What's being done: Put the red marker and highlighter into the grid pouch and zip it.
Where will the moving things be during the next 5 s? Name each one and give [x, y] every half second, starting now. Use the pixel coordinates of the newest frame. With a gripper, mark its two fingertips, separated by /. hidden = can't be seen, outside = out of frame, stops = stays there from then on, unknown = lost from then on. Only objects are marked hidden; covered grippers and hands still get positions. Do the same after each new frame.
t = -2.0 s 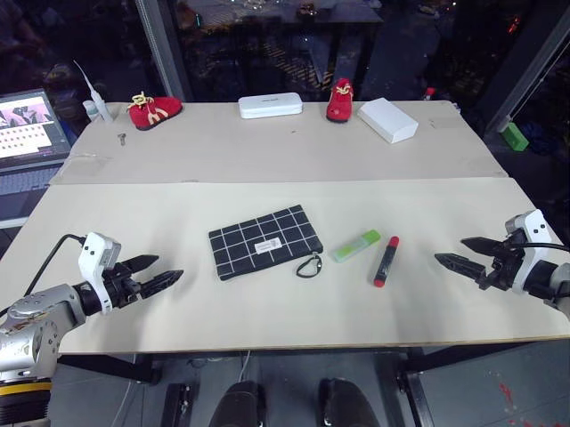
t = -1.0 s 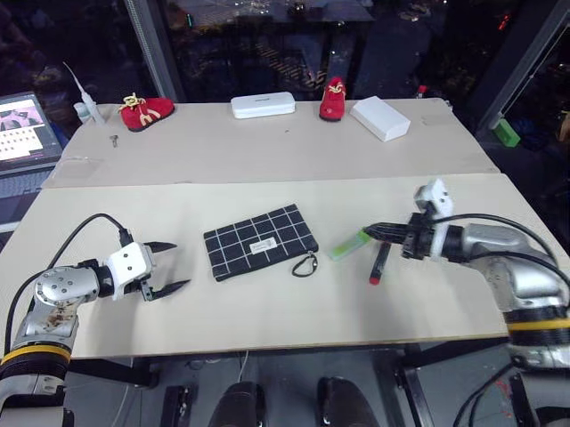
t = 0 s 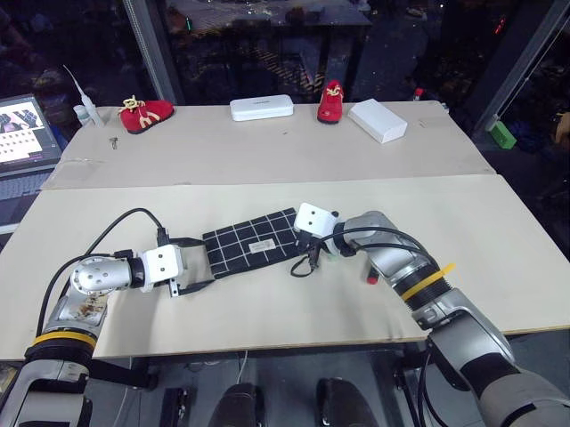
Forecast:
black grid pouch: [262, 243] [262, 243] [262, 240] [261, 237] [261, 234] [257, 219] [260, 215] [261, 215] [264, 217] [267, 217] [270, 216]
left gripper: [207, 242]/[216, 280] [231, 226]/[242, 266] [237, 232]/[247, 261] [244, 239]/[251, 257] [250, 246]/[255, 252] [240, 232]/[244, 239] [241, 227]/[246, 234] [243, 227]/[247, 234] [246, 229]/[250, 236] [249, 227]/[254, 235] [252, 225]/[257, 233]
right gripper: [285, 248]/[284, 251] [289, 245]/[288, 247] [293, 238]/[290, 242] [299, 230]/[294, 236] [305, 222]/[297, 230] [345, 190]/[326, 201] [320, 210]/[302, 220] [308, 218]/[294, 225] [301, 223]/[295, 226] [264, 239]/[261, 241] [265, 230]/[258, 244]

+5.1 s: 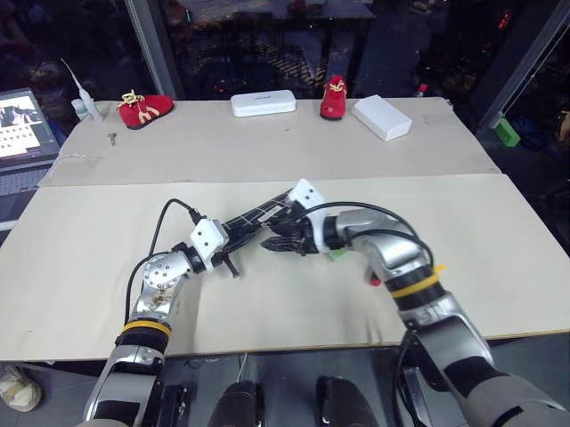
black grid pouch: [271, 215] [273, 215] [274, 217] [278, 215] [277, 216] [280, 217] [286, 220] [284, 218] stops
red and black marker: [382, 260] [382, 260] [382, 260] [385, 261] [399, 263] [395, 252] [355, 222] [337, 224] [319, 223] hidden hidden
left gripper: [253, 225]/[257, 232] [253, 226]/[258, 233] [255, 228]/[259, 235] [258, 227]/[263, 234] [258, 227]/[263, 234] [261, 229]/[265, 236] [267, 231]/[271, 238] [267, 231]/[271, 238] [268, 232]/[271, 239] [267, 233]/[270, 240] [263, 230]/[267, 237]
right gripper: [268, 227]/[260, 244] [342, 236]/[326, 257] [404, 249]/[378, 257] [395, 257]/[377, 258] [398, 256]/[384, 260] [395, 243]/[385, 250] [351, 217]/[349, 227] [329, 219]/[328, 229] [295, 221]/[296, 231] [292, 225]/[294, 237] [319, 228]/[319, 244]

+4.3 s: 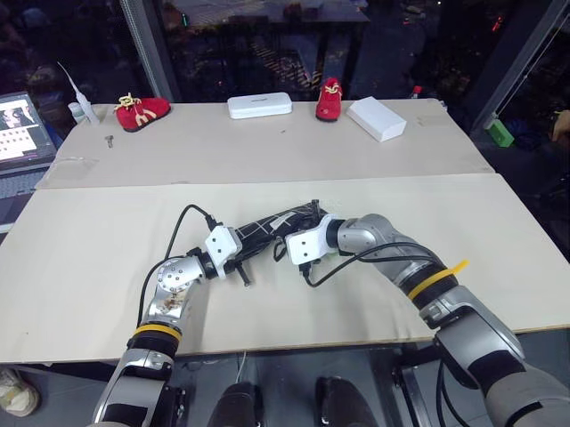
green highlighter: [352, 245] [352, 245] [352, 245] [351, 246] [352, 250] [356, 233] [351, 220] [339, 223] [307, 221] [309, 218] [310, 214]
left gripper: [268, 234]/[272, 241] [264, 231]/[268, 238] [261, 228]/[265, 236] [257, 226]/[261, 233] [255, 226]/[259, 233] [256, 226]/[261, 233] [264, 228]/[268, 235] stops
right gripper: [281, 223]/[284, 234] [308, 226]/[309, 241] [335, 229]/[334, 248] [348, 235]/[346, 254] [348, 241]/[347, 256] [355, 225]/[349, 239] [351, 213]/[346, 228] [339, 216]/[335, 231] [298, 213]/[297, 228] [305, 210]/[303, 225] [313, 207]/[310, 222]

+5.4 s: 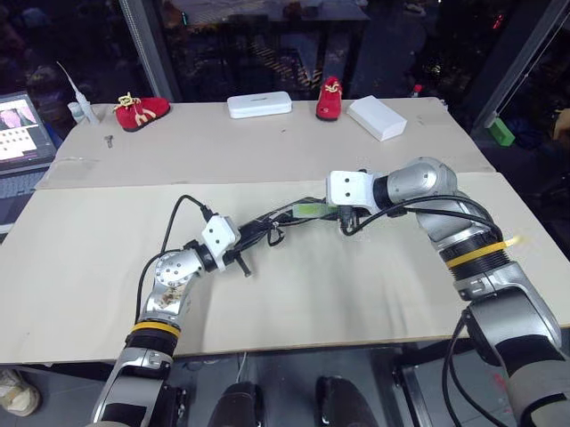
black grid pouch: [284, 218] [286, 218] [288, 219] [278, 214] [274, 212] [286, 219] [285, 217] [285, 219] [289, 225] [290, 227] [296, 227]
green highlighter: [322, 211] [340, 209] [346, 213] [323, 209] [313, 211] [327, 212] [322, 211] hidden [303, 235] hidden hidden
left gripper: [264, 225]/[268, 232] [264, 225]/[268, 232] [265, 227]/[270, 234] [266, 228]/[270, 235] [268, 229]/[272, 236] [270, 231]/[275, 238] [274, 233]/[279, 240] stops
right gripper: [322, 204]/[319, 218] [341, 202]/[338, 217] [345, 206]/[342, 221] [317, 202]/[315, 217] [303, 204]/[301, 219] [323, 205]/[322, 220] [316, 204]/[315, 219] [292, 216]/[292, 230] [285, 220]/[287, 239] [285, 220]/[288, 244] [325, 188]/[322, 223]

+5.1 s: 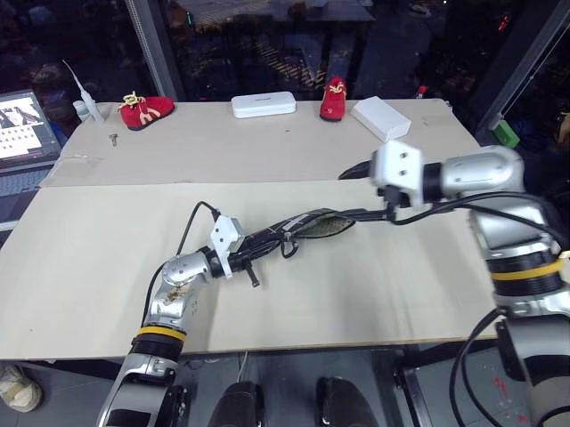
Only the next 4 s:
black grid pouch: [297, 228] [297, 227] [297, 226] [297, 225] [302, 226] [304, 227] [314, 238] [319, 252] [314, 254]
left gripper: [278, 235]/[281, 243] [278, 236]/[281, 244] [279, 234]/[283, 242] [280, 232]/[284, 241] [282, 233]/[285, 240] [284, 236]/[288, 243] [292, 245]/[296, 254] [293, 244]/[299, 265] [265, 215]/[283, 240]
right gripper: [338, 178]/[333, 216] [329, 238]/[315, 262] [316, 234]/[308, 249] [304, 231]/[300, 236] [354, 229]/[352, 231] [369, 227]/[363, 234] [416, 236]/[395, 261] [423, 247]/[401, 272] [434, 242]/[411, 265]

